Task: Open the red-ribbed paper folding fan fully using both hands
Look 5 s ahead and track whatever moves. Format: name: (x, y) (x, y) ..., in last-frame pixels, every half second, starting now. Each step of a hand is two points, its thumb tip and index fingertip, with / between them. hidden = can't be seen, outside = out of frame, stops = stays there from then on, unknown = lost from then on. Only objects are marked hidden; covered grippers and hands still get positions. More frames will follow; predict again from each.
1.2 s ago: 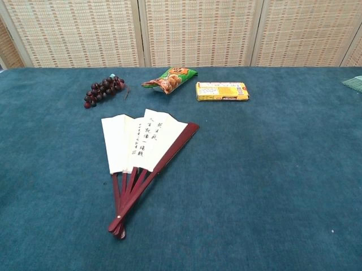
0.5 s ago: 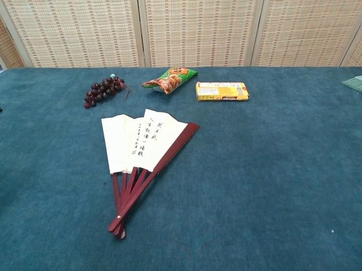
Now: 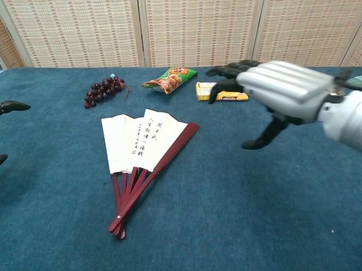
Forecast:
red-ribbed paper folding fan: (141, 156) (141, 156) (141, 156) (140, 156) (137, 154) (131, 135) (129, 76) (94, 55) (82, 56) (83, 49) (99, 39)
left robot hand: (7, 156)/(30, 107) (0, 147)/(17, 97) (0, 150)/(9, 101) (0, 153)/(5, 104) (0, 153)/(10, 104) (2, 153)/(19, 106) (19, 148)/(39, 106) (60, 130)/(69, 97) (72, 112)/(74, 95) (62, 103)/(57, 89) (51, 96)/(47, 80)
right robot hand: (243, 146)/(210, 103) (169, 165)/(141, 135) (171, 171)/(149, 147) (165, 165)/(153, 153) (160, 157)/(154, 150) (148, 116)/(143, 109) (138, 43)/(133, 28) (106, 8)/(103, 1) (98, 0)/(97, 0) outside (179, 0)/(175, 0)

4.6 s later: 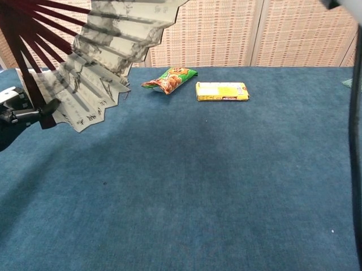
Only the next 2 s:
red-ribbed paper folding fan: (83, 46) (103, 37) (144, 66) (122, 117) (105, 159)
left robot hand: (59, 101)/(52, 86) (49, 94)/(45, 78) (44, 97)/(47, 71) (39, 135)/(52, 96) (35, 166)/(57, 116)
right robot hand: outside (179, 0)/(175, 0) (199, 29)/(193, 19) (227, 90)/(203, 57) (249, 138)/(210, 87)

